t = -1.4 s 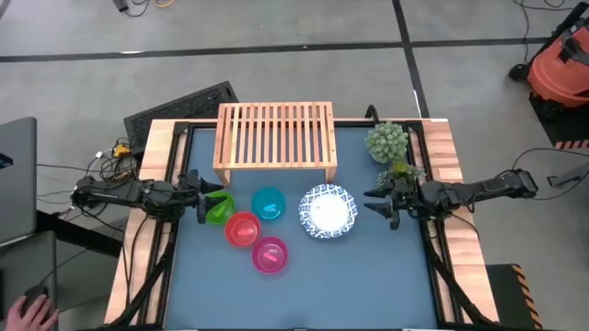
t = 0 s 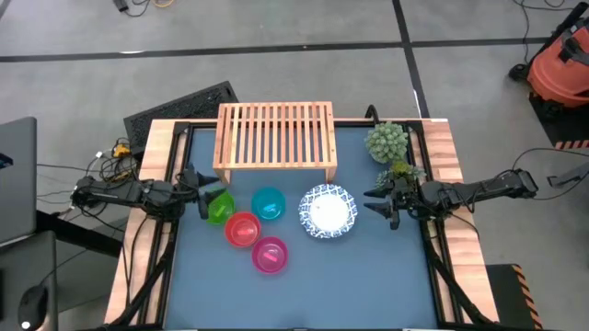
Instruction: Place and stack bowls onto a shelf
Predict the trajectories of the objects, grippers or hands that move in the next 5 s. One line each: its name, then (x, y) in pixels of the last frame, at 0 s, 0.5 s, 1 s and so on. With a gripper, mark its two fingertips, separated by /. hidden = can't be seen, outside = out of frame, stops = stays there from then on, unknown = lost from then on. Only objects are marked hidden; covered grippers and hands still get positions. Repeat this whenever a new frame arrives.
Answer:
robot's left gripper: (221, 178)/(226, 188) (224, 184)/(226, 196) (226, 188)/(228, 197) (225, 182)/(226, 188) (226, 183)/(226, 189) (227, 194)/(223, 196) (226, 211)/(225, 214) (216, 219)/(221, 228) (215, 213)/(218, 224) (217, 213)/(219, 225) (217, 219)/(219, 229)

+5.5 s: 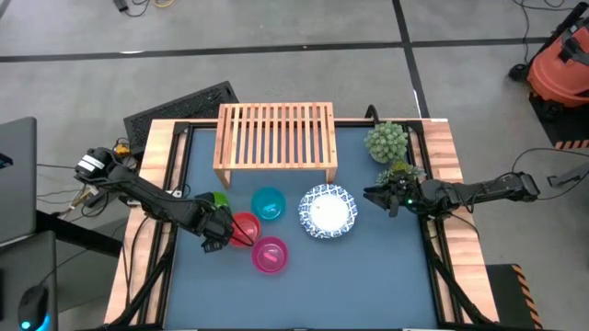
green bowl: (214, 209) (214, 211) (221, 185) (228, 159) (234, 136) (237, 129) stops
robot's left gripper: (218, 224)/(218, 224) (221, 229)/(221, 229) (219, 228)/(219, 229) (242, 191)/(242, 191) (239, 147)/(239, 147) (243, 140)/(243, 140) (241, 139)/(241, 139) (239, 133)/(239, 143) (245, 157)/(244, 170) (239, 207)/(240, 222) (225, 226)/(231, 236)

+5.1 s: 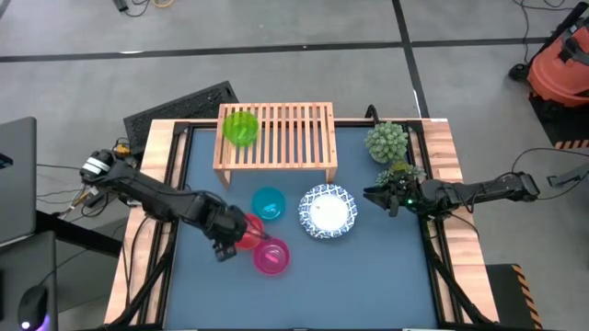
red bowl: (246, 231) (245, 230) (244, 229) (243, 228) (242, 235) (238, 220) (237, 156) (232, 102) (242, 103) (239, 106) (237, 102)
robot's left gripper: (225, 233)/(229, 244) (240, 242)/(238, 255) (245, 243)/(242, 253) (240, 244)/(239, 248) (242, 253)/(242, 254) (242, 247)/(242, 247) (244, 173)/(244, 173) (239, 122)/(239, 122) (244, 122)/(244, 122) (240, 124)/(240, 124) (238, 126)/(238, 126)

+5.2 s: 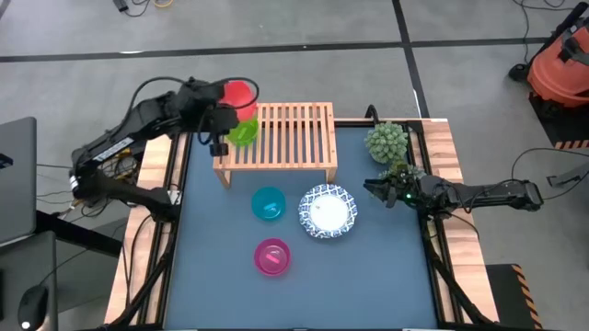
red bowl: (237, 100) (240, 118) (240, 122) stops
robot's left gripper: (239, 121)/(239, 121) (243, 139)/(243, 139) (240, 139)/(240, 139) (238, 137)/(237, 142) (238, 125)/(238, 139) (253, 174)/(248, 186) (260, 198)/(254, 210) (263, 210)/(256, 221) (264, 211)/(258, 221) (261, 214)/(261, 214) (256, 219)/(256, 219)

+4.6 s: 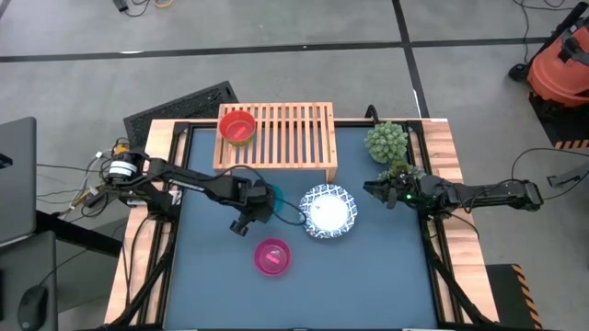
teal bowl: (266, 201) (263, 203) (250, 156) (239, 117) (236, 114) (236, 117) (236, 120) (237, 122) stops
robot's left gripper: (260, 214)/(260, 214) (256, 221)/(256, 221) (258, 192)/(258, 192) (237, 127)/(237, 127) (240, 133)/(240, 133) (239, 134)/(239, 134) (239, 136)/(239, 136) (240, 134)/(240, 138) (238, 124)/(239, 133) (252, 180)/(249, 190) (263, 244)/(259, 254)

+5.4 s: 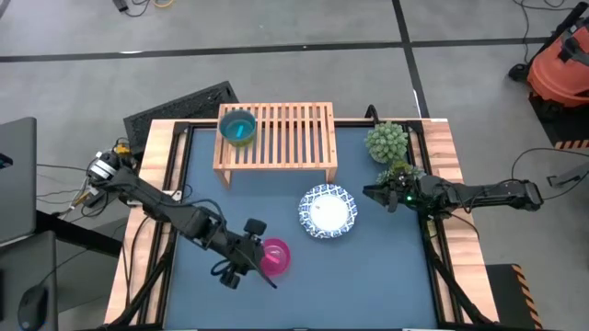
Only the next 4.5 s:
magenta bowl: (271, 257) (271, 257) (271, 257) (268, 255) (261, 241) (241, 179) (222, 116) (215, 89) (231, 99) (237, 110)
robot's left gripper: (265, 258)/(261, 268) (269, 263)/(264, 273) (272, 268)/(267, 277) (268, 274)/(267, 275) (264, 271)/(264, 271) (259, 228)/(259, 228) (230, 132)/(230, 132) (225, 102)/(225, 102) (238, 118)/(238, 118) (240, 128)/(240, 128)

